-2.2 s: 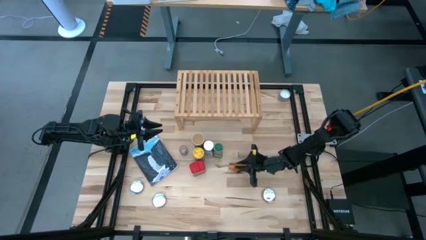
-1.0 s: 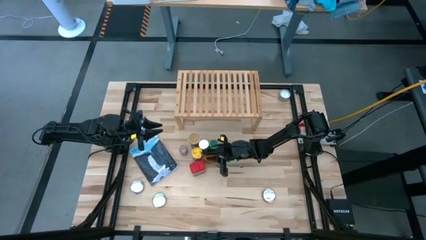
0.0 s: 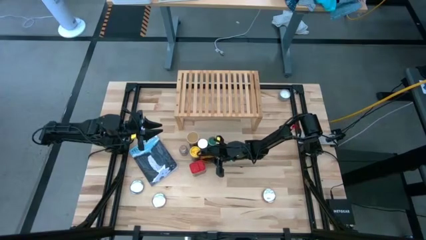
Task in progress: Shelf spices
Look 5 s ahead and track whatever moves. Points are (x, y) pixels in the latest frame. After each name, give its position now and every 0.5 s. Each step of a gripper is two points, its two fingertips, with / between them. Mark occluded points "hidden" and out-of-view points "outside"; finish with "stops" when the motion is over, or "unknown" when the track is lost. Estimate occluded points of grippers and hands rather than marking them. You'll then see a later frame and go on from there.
orange spice jar: (206, 157) (206, 157) (206, 157) (206, 157) (206, 157) (202, 155) (196, 153) (190, 150) (186, 132) (185, 104) (186, 82)
robot's right gripper: (203, 158)/(203, 156) (203, 157)/(203, 154) (204, 156)/(204, 153) (204, 156)/(204, 153) (204, 156)/(205, 153) (204, 155)/(204, 155) (198, 159)/(198, 159) (190, 155)/(190, 154) (181, 130)/(181, 130) (182, 103)/(182, 103) (186, 76)/(186, 76)

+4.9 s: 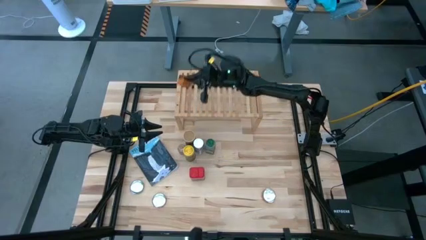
robot's left gripper: (162, 127)/(163, 132) (162, 128)/(163, 133) (160, 131)/(161, 136) (158, 132)/(159, 137) (158, 132)/(159, 137) (158, 132)/(159, 137) (158, 132)/(159, 137) (158, 132)/(159, 137) (158, 132)/(159, 137) (161, 129)/(162, 134) (166, 142)/(166, 146)
robot's right gripper: (185, 78)/(185, 78) (187, 79)/(187, 78) (187, 81)/(187, 80) (187, 82)/(187, 80) (186, 82)/(187, 76) (184, 76)/(185, 70) (183, 72)/(183, 65) (200, 107)/(197, 100) (219, 139)/(216, 131) (236, 144)/(236, 134) (257, 150)/(260, 141)

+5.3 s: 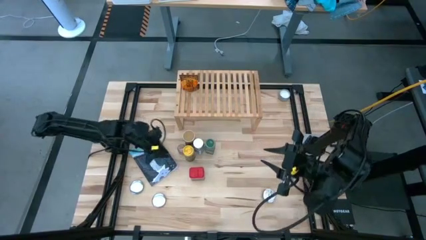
small clear spice shaker: (182, 149) (182, 149) (182, 149) (182, 149) (183, 149) (184, 149) (185, 149) (188, 148) (190, 147) (190, 147) (192, 144)
robot's left gripper: (168, 153)/(168, 156) (170, 158)/(170, 164) (175, 150)/(176, 157) (177, 147)/(178, 154) (181, 149)/(182, 156) (182, 148)/(183, 155) (185, 148)/(186, 155) (189, 149)/(190, 156) (188, 151)/(189, 157) (187, 149)/(188, 156) (188, 142)/(190, 149)
robot's right gripper: (261, 158)/(264, 149) (258, 162)/(262, 153) (259, 166)/(263, 157) (261, 169)/(264, 160) (260, 168)/(264, 160) (260, 163)/(265, 156) (261, 160)/(266, 153) (259, 162)/(264, 156) (257, 164)/(261, 159) stops

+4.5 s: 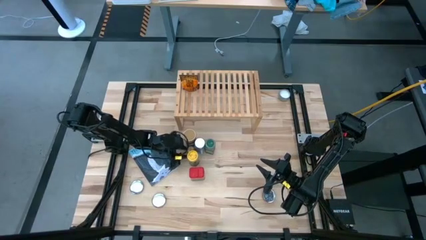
robot's left gripper: (187, 149)/(188, 156) (188, 142)/(190, 149) (188, 146)/(189, 151) (188, 146)/(189, 151) (183, 138)/(184, 143) (177, 133)/(178, 138) (176, 133)/(178, 138) (176, 132)/(178, 137) (176, 132)/(178, 137) (176, 132)/(178, 137) (174, 135)/(175, 140)
robot's right gripper: (257, 165)/(261, 160) (257, 165)/(261, 160) (257, 165)/(261, 159) (257, 167)/(261, 162) (264, 154)/(268, 148) (277, 149)/(278, 143) (273, 155)/(273, 155) (246, 157)/(246, 157) (242, 146)/(242, 145) (256, 143)/(256, 142) (257, 143)/(257, 142)

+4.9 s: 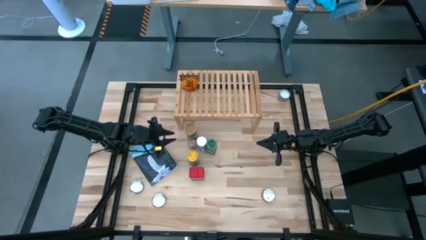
robot's left gripper: (175, 133)/(176, 138) (174, 142)/(175, 146) (174, 143)/(175, 148) (177, 144)/(178, 151) (182, 143)/(184, 150) (188, 143)/(190, 150) (193, 144)/(194, 152) (195, 142)/(197, 150) stops

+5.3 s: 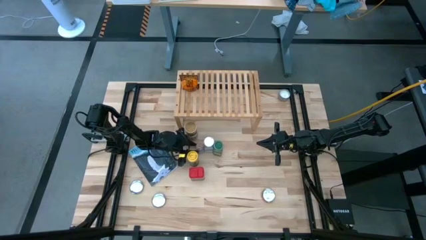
white-lidded spice jar: (209, 145) (210, 145) (210, 145) (212, 144) (214, 144) (214, 144) (214, 144) (215, 143) (216, 142) stops
yellow-lidded spice jar: (193, 159) (193, 159) (193, 159) (194, 159) (196, 160) (196, 161) (197, 161) (198, 162) stops
small clear spice shaker: (200, 148) (201, 149) (201, 149) (203, 149) (205, 149) (206, 149) (206, 149) (207, 148) stops
robot's left gripper: (198, 146)/(198, 151) (197, 147)/(198, 152) (198, 146)/(198, 152) (199, 146)/(200, 151) (203, 143)/(204, 148) (202, 146)/(203, 151) (202, 145)/(203, 150) (203, 147)/(204, 153) (206, 145)/(207, 151) (207, 146)/(207, 152) (202, 146)/(203, 153)

